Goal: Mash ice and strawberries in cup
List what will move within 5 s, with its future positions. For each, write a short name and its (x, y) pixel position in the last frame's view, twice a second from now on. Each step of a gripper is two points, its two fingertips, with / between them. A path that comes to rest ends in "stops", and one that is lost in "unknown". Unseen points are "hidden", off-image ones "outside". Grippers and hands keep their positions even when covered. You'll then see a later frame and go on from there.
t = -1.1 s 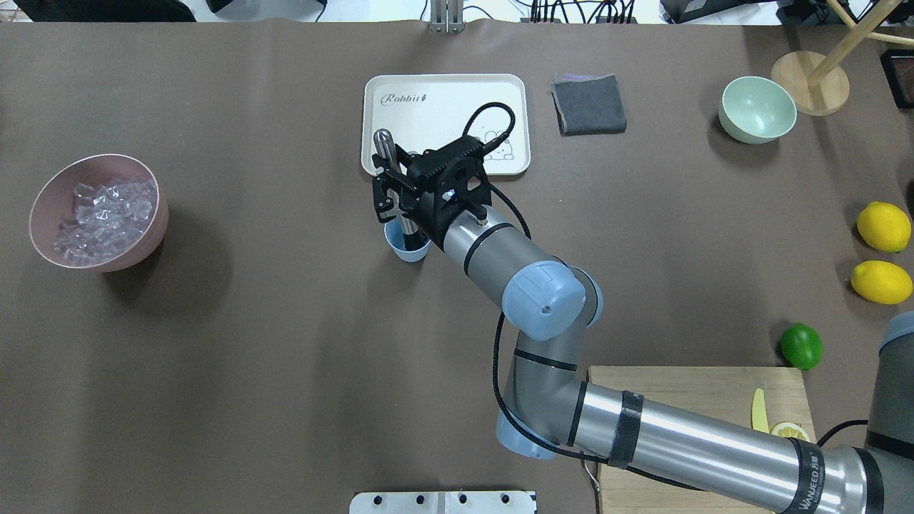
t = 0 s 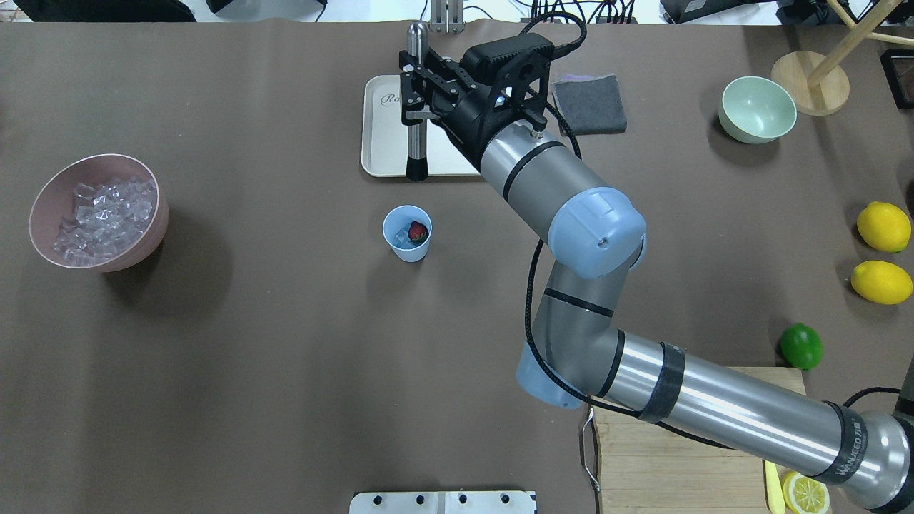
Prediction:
steel muddler with black tip: (416, 104) (534, 60) (675, 80) (699, 138) (724, 195) (740, 233) (742, 233) (738, 227) stops
robot's right gripper: (403, 50)/(423, 46) outside (678, 35)/(695, 36) (723, 120)/(739, 121) (720, 181)/(736, 180) (724, 202)/(739, 201) (728, 202)/(743, 200) (724, 193)/(740, 192) (717, 190)/(742, 188) (718, 168)/(771, 167) (843, 159)/(907, 155)

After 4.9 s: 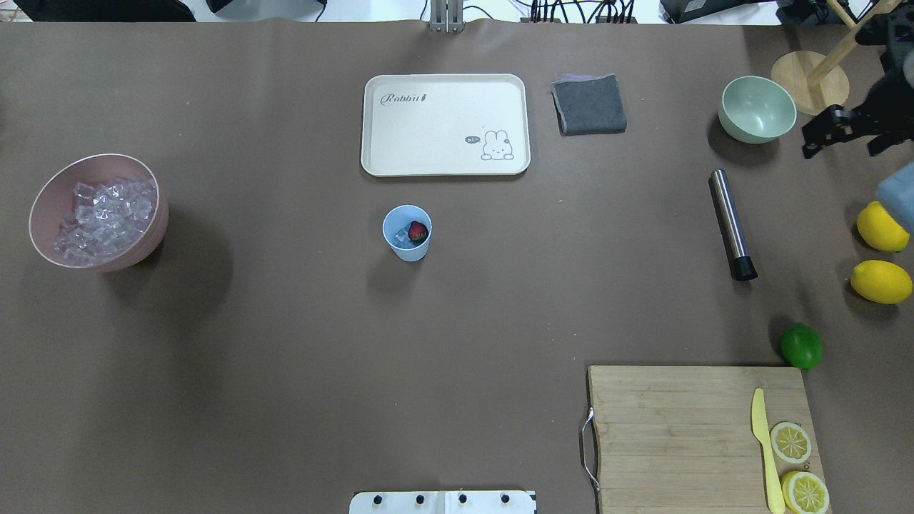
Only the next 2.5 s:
robot's right gripper: (815, 156)/(877, 153) outside outside outside outside outside

